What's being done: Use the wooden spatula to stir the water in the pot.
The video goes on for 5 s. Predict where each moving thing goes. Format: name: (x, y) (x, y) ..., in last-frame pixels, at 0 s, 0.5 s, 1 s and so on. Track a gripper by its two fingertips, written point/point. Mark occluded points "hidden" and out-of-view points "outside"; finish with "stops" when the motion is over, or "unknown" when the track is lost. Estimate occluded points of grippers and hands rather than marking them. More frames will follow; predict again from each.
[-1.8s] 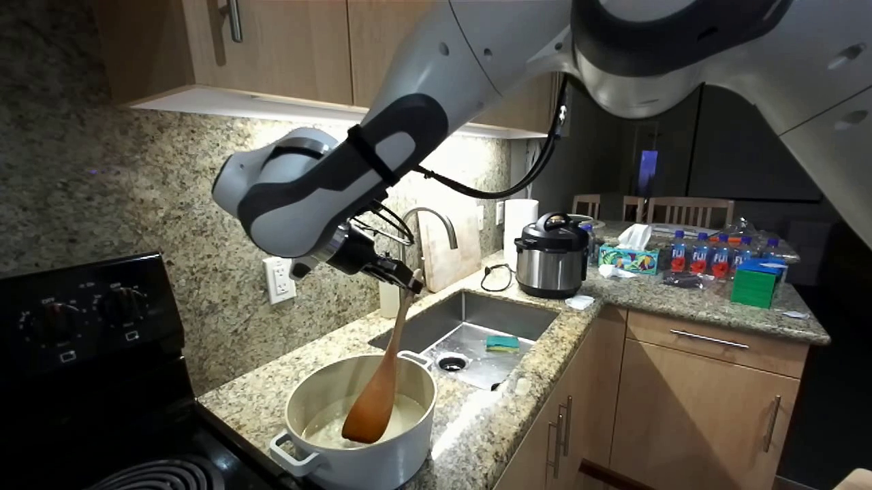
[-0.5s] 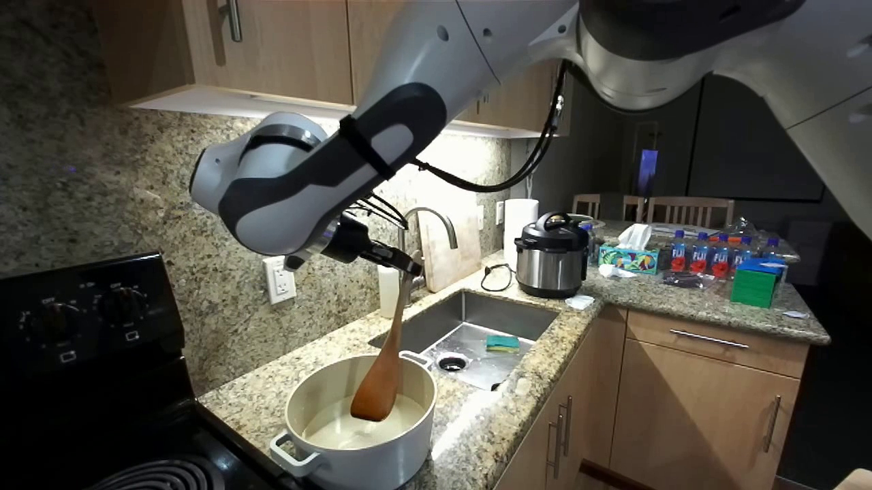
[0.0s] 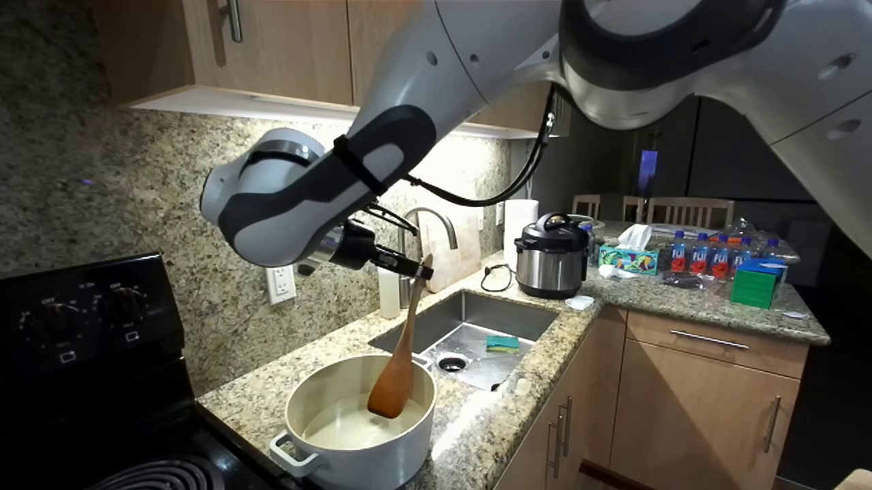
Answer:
wooden spatula: (399, 361) (367, 395) (360, 397) (357, 397) (374, 394) (381, 397) (376, 391) (367, 373) (385, 354) (386, 371) (372, 387)
gripper: (424, 270)/(430, 273) (408, 308)/(415, 312) (398, 311)/(404, 314) (409, 305)/(414, 307) (421, 299)/(427, 300) (412, 307)/(419, 306) (392, 300)/(400, 301) (397, 287)/(403, 291) (418, 266)/(422, 272) (407, 272)/(413, 276) (381, 296)/(389, 298)

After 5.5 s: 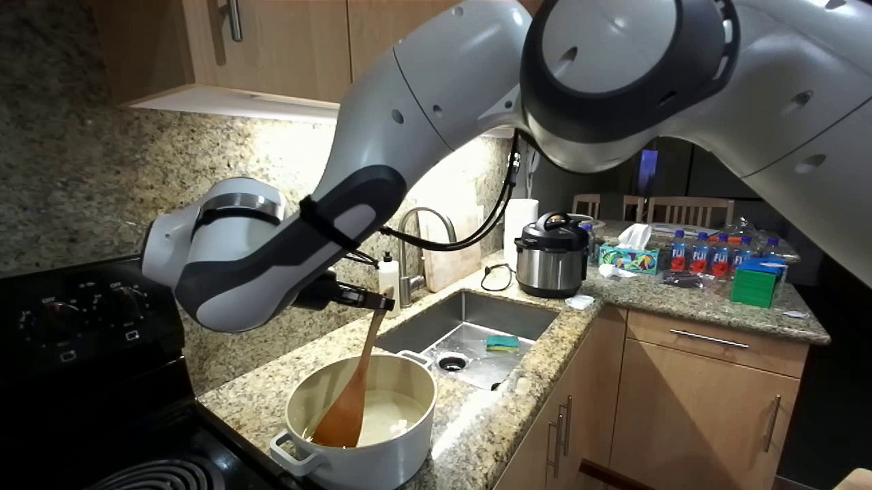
wooden spatula: (352, 397) (357, 395) (371, 389) (363, 403) (352, 410) (362, 395) (385, 384) (405, 384) (400, 392) (390, 400) (375, 408)
gripper: (384, 302)/(392, 304) (399, 301)/(405, 304) (409, 297)/(415, 300) (407, 317)/(414, 319) (400, 323)/(407, 325) (399, 309)/(405, 312) (427, 291)/(433, 293) (431, 286)/(440, 286) (418, 297)/(427, 295) (420, 311)/(428, 311) (412, 319)/(425, 319)

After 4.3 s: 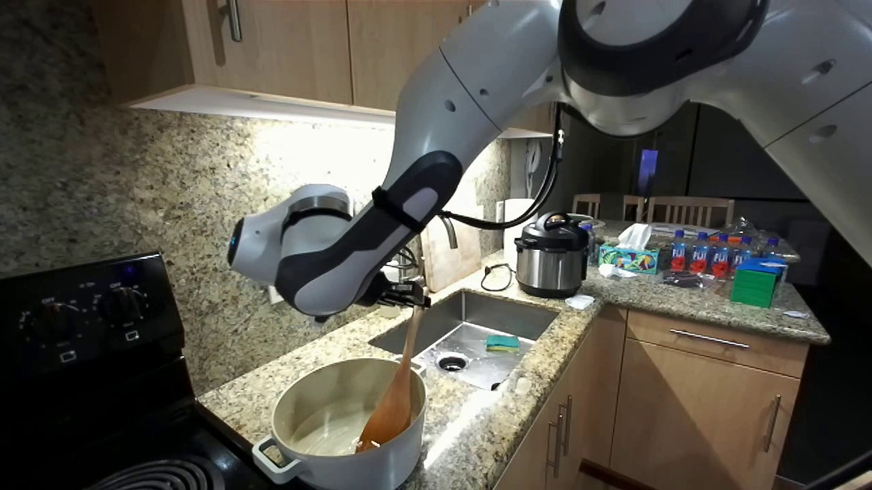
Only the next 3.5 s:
wooden spatula: (396, 396) (382, 404) (368, 412) stops
gripper: (420, 303)/(428, 303) (415, 318)/(425, 318) (406, 318)/(426, 319) (386, 313)/(419, 316) (418, 317)/(457, 321) (453, 328)/(496, 336) (456, 316)/(500, 328) (469, 296)/(517, 302)

